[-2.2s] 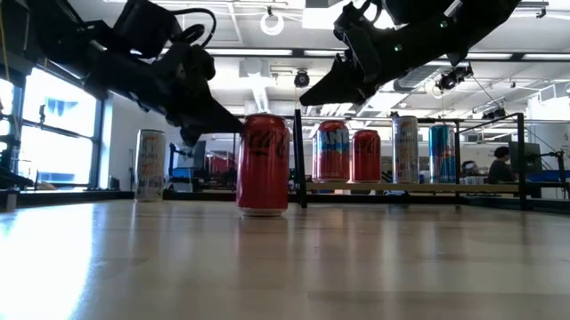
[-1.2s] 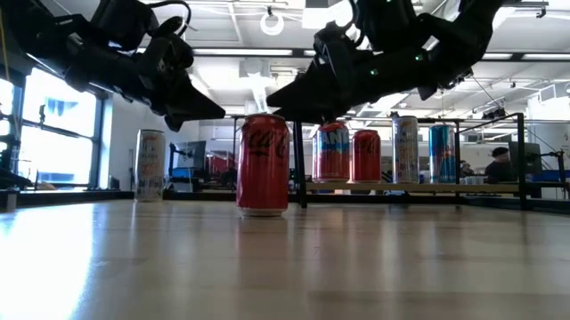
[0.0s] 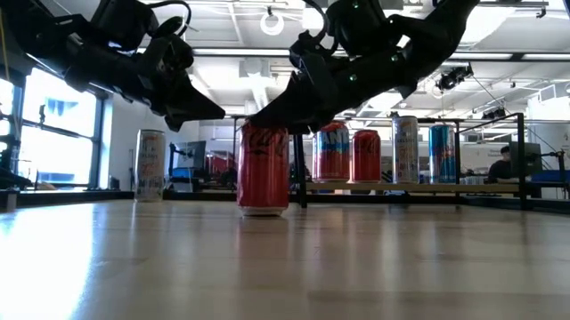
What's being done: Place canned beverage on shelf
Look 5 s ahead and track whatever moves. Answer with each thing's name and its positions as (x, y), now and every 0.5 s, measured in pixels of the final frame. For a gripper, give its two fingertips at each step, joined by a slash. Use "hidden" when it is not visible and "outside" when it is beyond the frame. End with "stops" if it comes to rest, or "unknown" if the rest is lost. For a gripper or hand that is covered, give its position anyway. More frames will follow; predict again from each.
red Coca-Cola can: (264, 165) (321, 114) (387, 134) (381, 149) (378, 151) stops
robot's left gripper: (225, 114)/(225, 114) (224, 115)/(224, 115) (225, 113)/(225, 113) (225, 113)/(225, 113) (225, 113)/(225, 113) (225, 113)/(225, 113) (225, 113)/(225, 113) (223, 113)/(223, 113) (206, 97)/(206, 97) (162, 97)/(162, 97) (178, 116)/(183, 115)
robot's right gripper: (255, 122)/(259, 130) (325, 59)/(325, 67) (380, 104)/(383, 106) (372, 125)/(375, 126) (367, 126)/(370, 128) (366, 127)/(373, 130) (361, 111)/(368, 115) (364, 81)/(369, 84) (371, 83)/(371, 84) (374, 75)/(374, 75) (375, 78)/(375, 78)

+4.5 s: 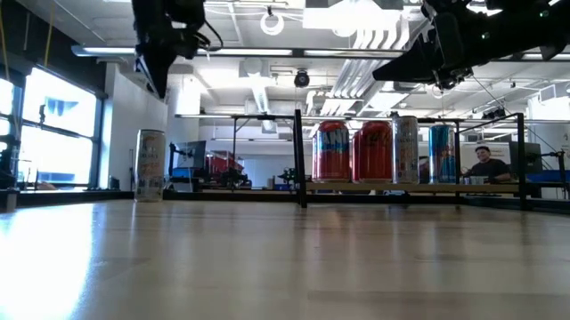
tall white Celsius can: (150, 165) (150, 165) (150, 165) (150, 165) (150, 165) (147, 165) (144, 161) (163, 138) (218, 138) (251, 147) (276, 156)
robot's left gripper: (162, 97)/(162, 97) (178, 116)/(183, 115) (169, 121)/(183, 119) (148, 130)/(163, 131) (143, 129)/(158, 131) (141, 139)/(156, 140) (139, 144)/(151, 144) (153, 117)/(164, 112) (203, 116)/(210, 107) (265, 129)/(270, 121) (269, 137)/(275, 128)
robot's right gripper: (374, 75)/(374, 75) (375, 78)/(375, 78) (376, 81)/(376, 81) (377, 84)/(377, 84) (377, 84)/(377, 84) (377, 84)/(377, 84) (377, 84)/(377, 84) (377, 84)/(377, 84) (385, 70)/(385, 71) (388, 74)/(388, 74) (389, 77)/(389, 77)

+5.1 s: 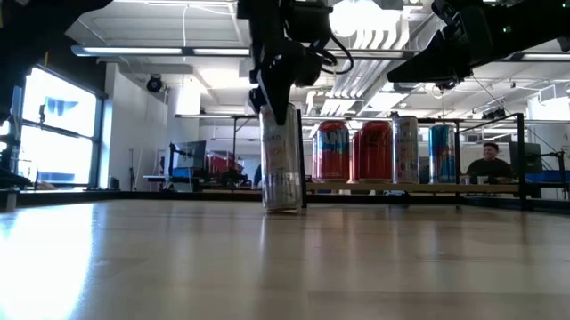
tall white Celsius can: (281, 158) (281, 158) (281, 157) (281, 157) (281, 157) (281, 157) (281, 157) (283, 157) (283, 157) (294, 157) (295, 157)
robot's left gripper: (270, 137)/(278, 127) (270, 138)/(277, 126) (269, 122)/(273, 107) (266, 86)/(267, 65) (238, 116)/(238, 101) (237, 140)/(239, 132) (253, 146)/(252, 143) (271, 148)/(271, 148) (257, 159)/(257, 159) (274, 152)/(274, 152) (275, 151)/(275, 151)
robot's right gripper: (389, 77)/(389, 77) (389, 77)/(389, 77) (392, 87)/(392, 87) (374, 100)/(377, 106) (323, 87)/(337, 102) (298, 90)/(315, 104) (304, 105)/(321, 115) (302, 106)/(319, 117) (301, 104)/(317, 114) (293, 94)/(310, 106) (290, 95)/(305, 108)

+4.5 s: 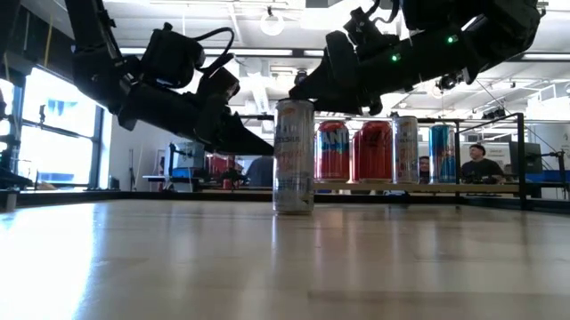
tall white Celsius can: (294, 157) (295, 157) (296, 157) (297, 157) (343, 111) (404, 94) (422, 107) (420, 132) (414, 144) stops
robot's left gripper: (274, 152)/(274, 152) (275, 151)/(275, 151) (277, 143)/(277, 143) (278, 142)/(278, 142) (277, 128)/(277, 128) (277, 126)/(277, 126) stops
robot's right gripper: (293, 94)/(310, 106) (290, 95)/(305, 108) (290, 95)/(305, 108) (270, 111)/(286, 118) (313, 62)/(318, 70) (399, 42)/(399, 44) (395, 72)/(396, 74) (398, 106)/(402, 106) (394, 114)/(398, 116) (393, 119)/(402, 121) (396, 108)/(406, 111)

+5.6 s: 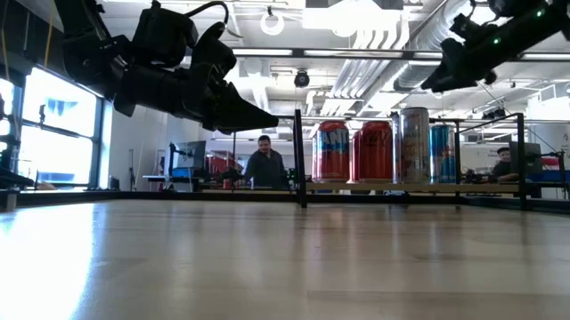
robot's right gripper: (422, 88)/(431, 91) (429, 114)/(431, 115) (428, 99)/(428, 99) (404, 98)/(404, 98) (398, 106)/(398, 106) (404, 113)/(404, 113) (407, 107)/(407, 107) (405, 108)/(405, 108) (404, 113)/(404, 113) (406, 107)/(406, 107) (432, 110)/(432, 110)

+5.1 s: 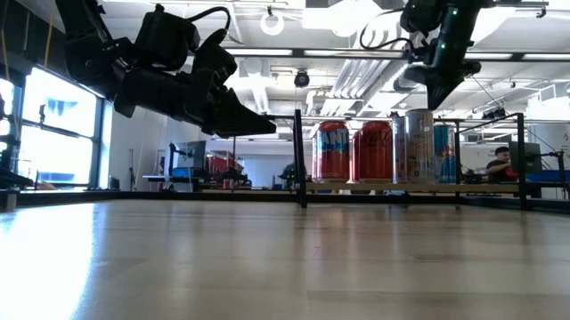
robot's left gripper: (275, 130)/(275, 130) (275, 129)/(275, 129) (232, 81)/(232, 81) (89, 22)/(89, 22) outside outside outside outside outside outside outside
robot's right gripper: (431, 111)/(431, 111) (428, 112)/(428, 112) (406, 75)/(406, 75) (361, 60)/(361, 60) (355, 56)/(355, 56) (362, 54)/(362, 54) (367, 47)/(367, 47) stops

